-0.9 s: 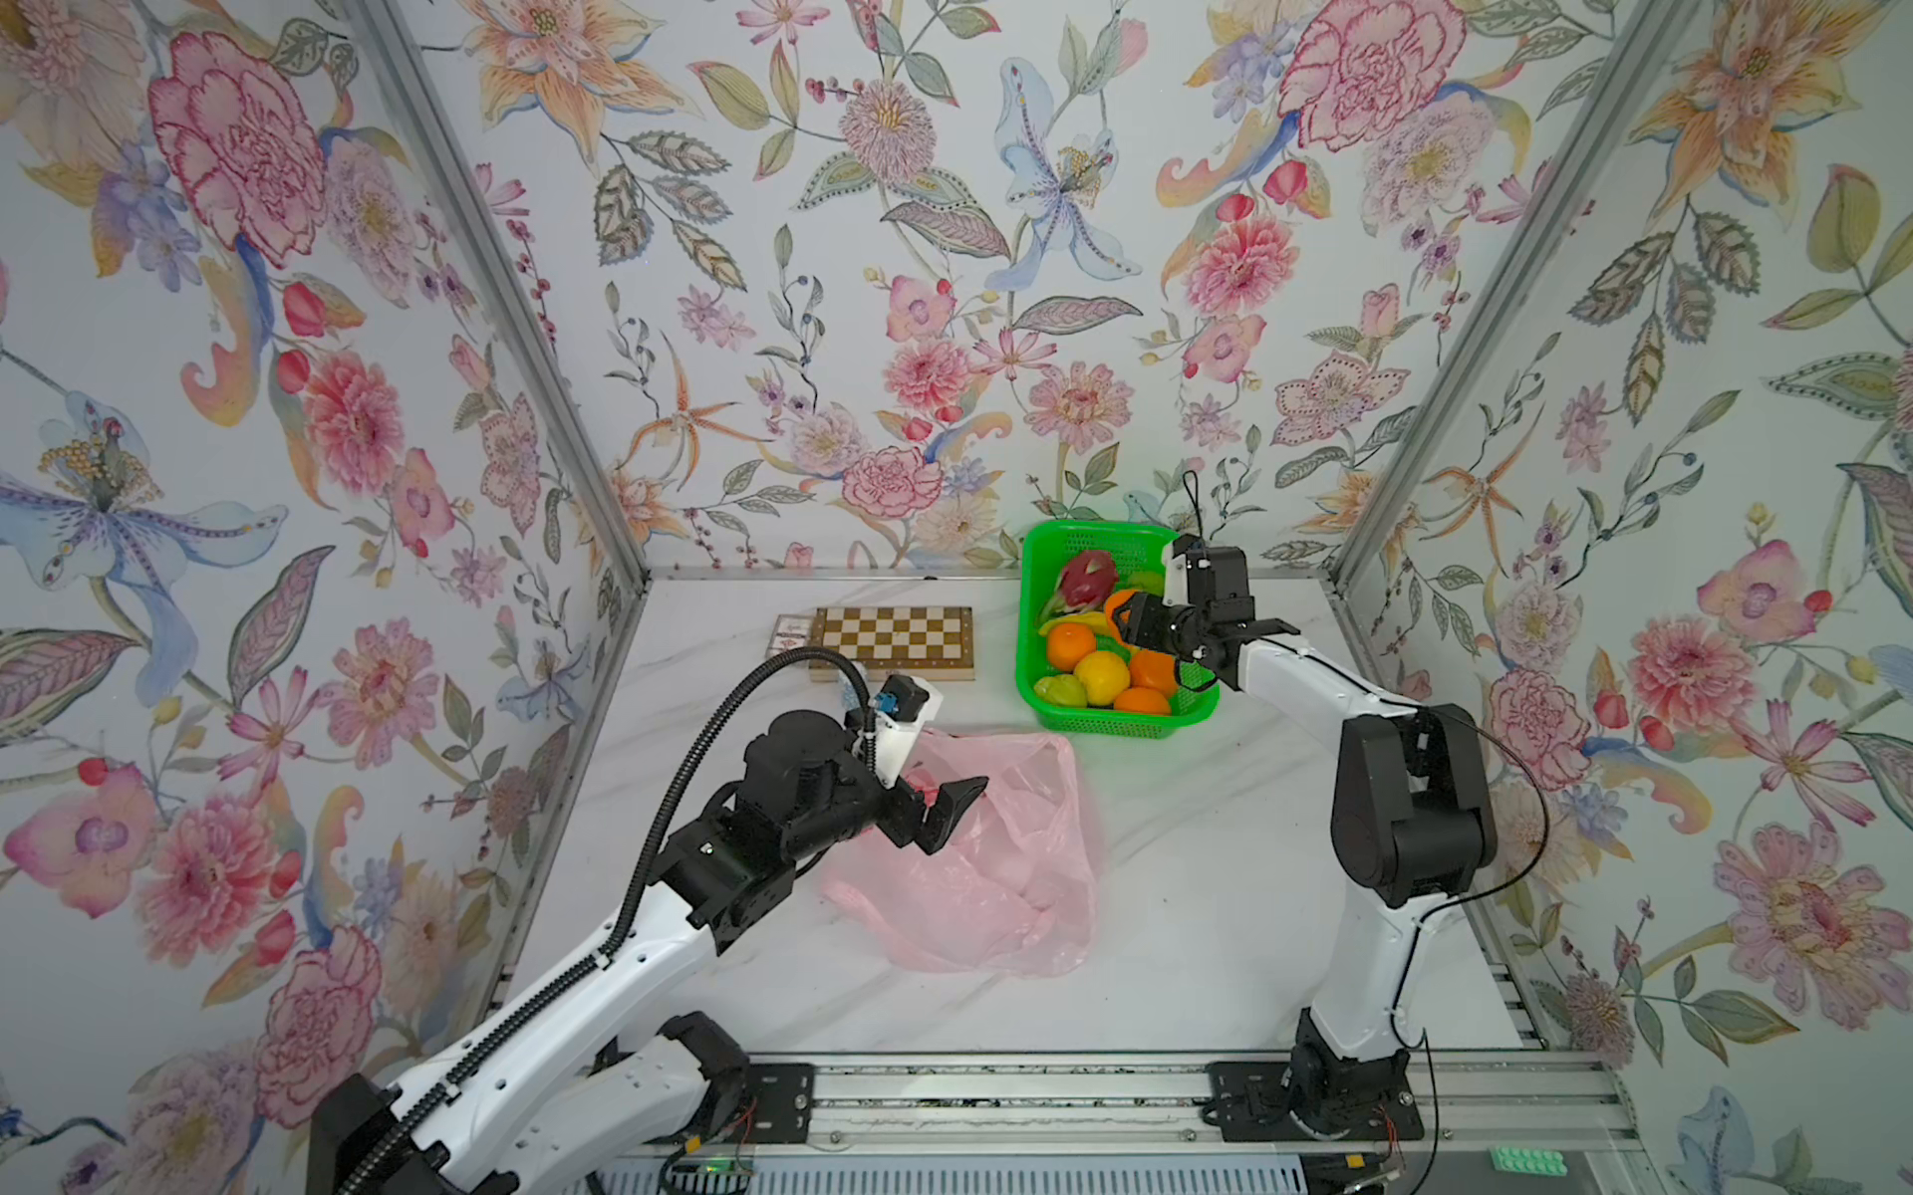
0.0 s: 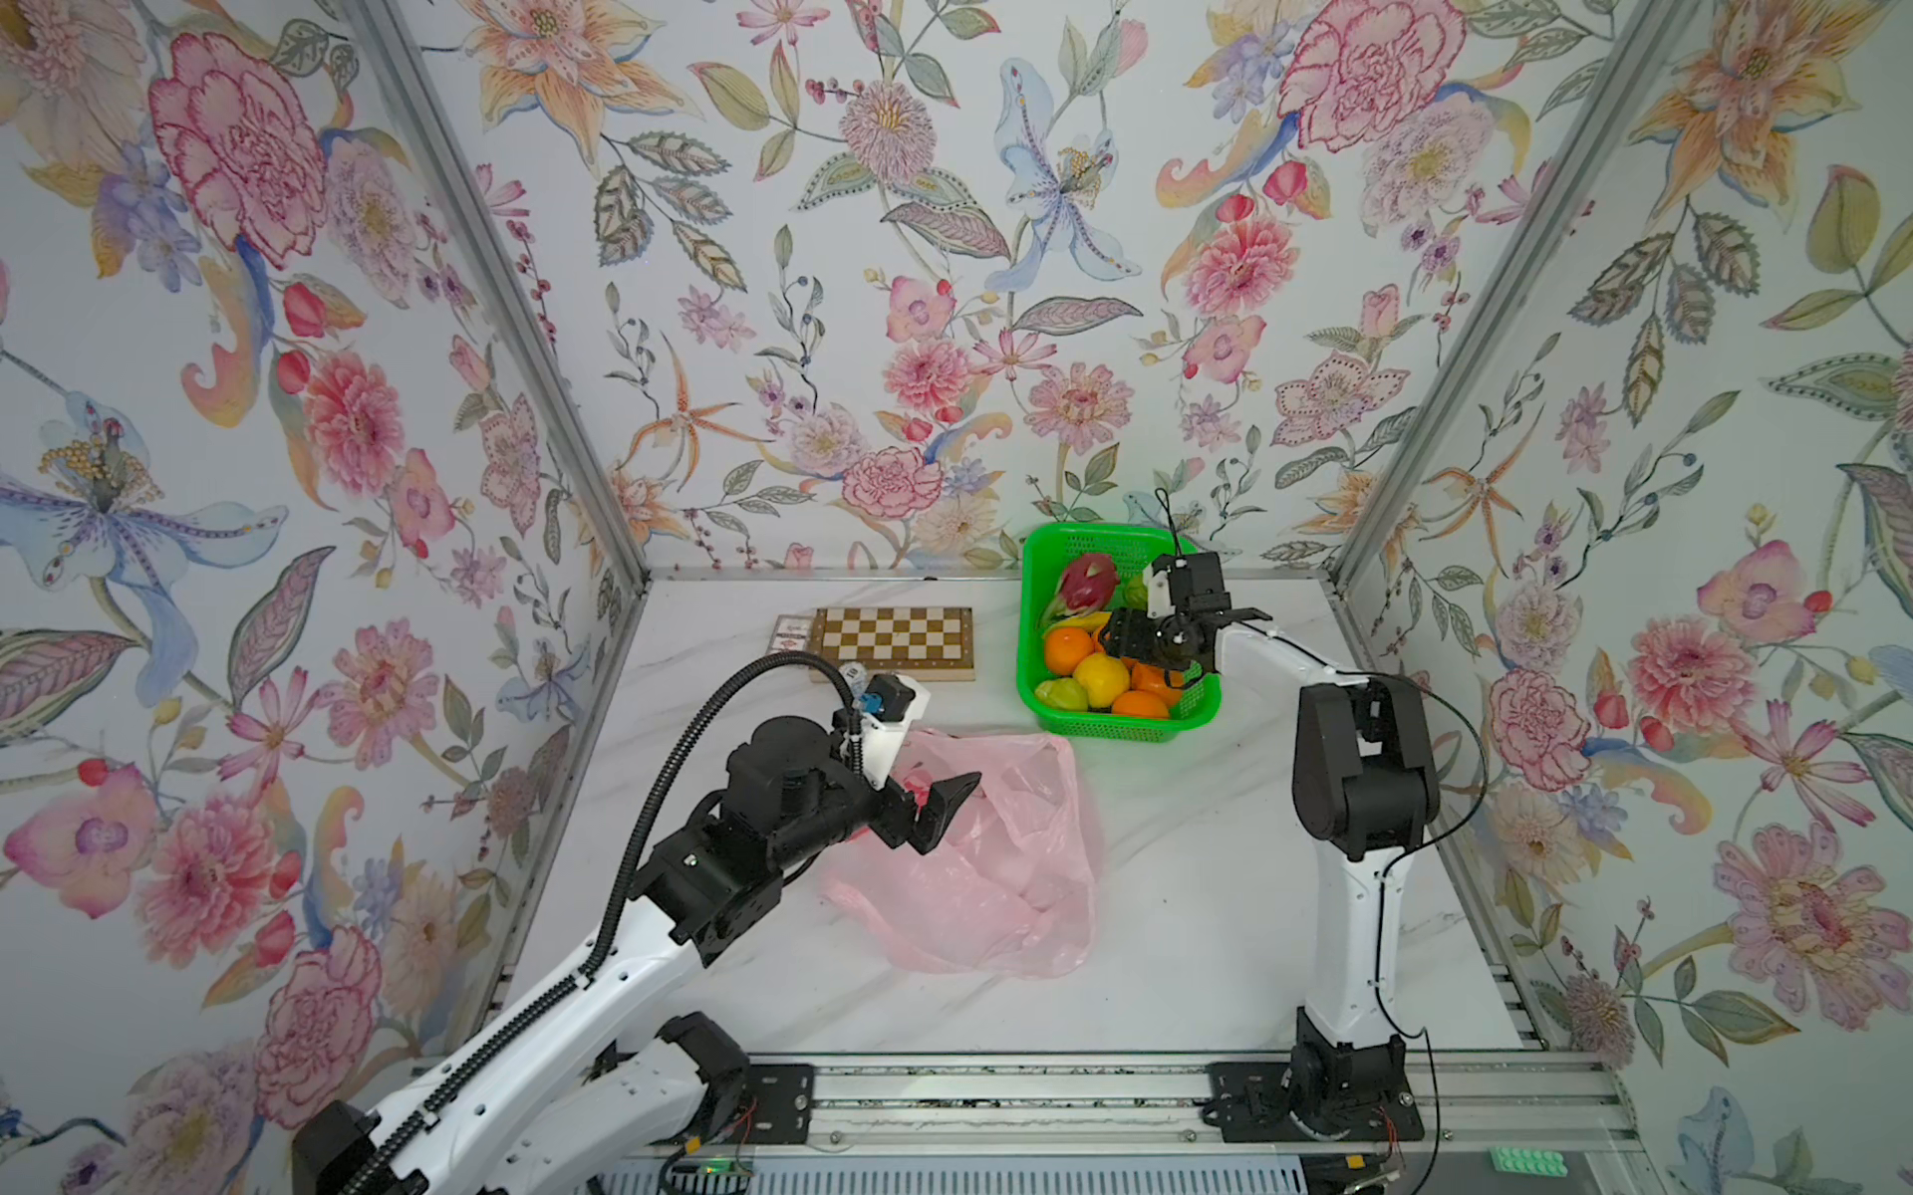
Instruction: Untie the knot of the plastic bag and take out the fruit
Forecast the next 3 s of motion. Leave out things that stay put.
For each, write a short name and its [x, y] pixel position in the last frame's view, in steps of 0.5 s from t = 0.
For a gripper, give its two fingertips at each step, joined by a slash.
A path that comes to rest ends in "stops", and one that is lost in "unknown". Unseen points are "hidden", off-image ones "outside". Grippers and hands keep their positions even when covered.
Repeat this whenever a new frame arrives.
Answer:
robot's left gripper: [915, 722]/[979, 778] [821, 709]/[906, 730] [690, 743]/[778, 730] [663, 760]/[747, 741] [701, 756]/[779, 753] [699, 733]/[774, 729] [698, 728]/[773, 725]
robot's right gripper: [1101, 635]/[1143, 645] [1147, 599]/[1205, 611] [1252, 700]/[1324, 728] [1253, 727]/[1324, 748] stops

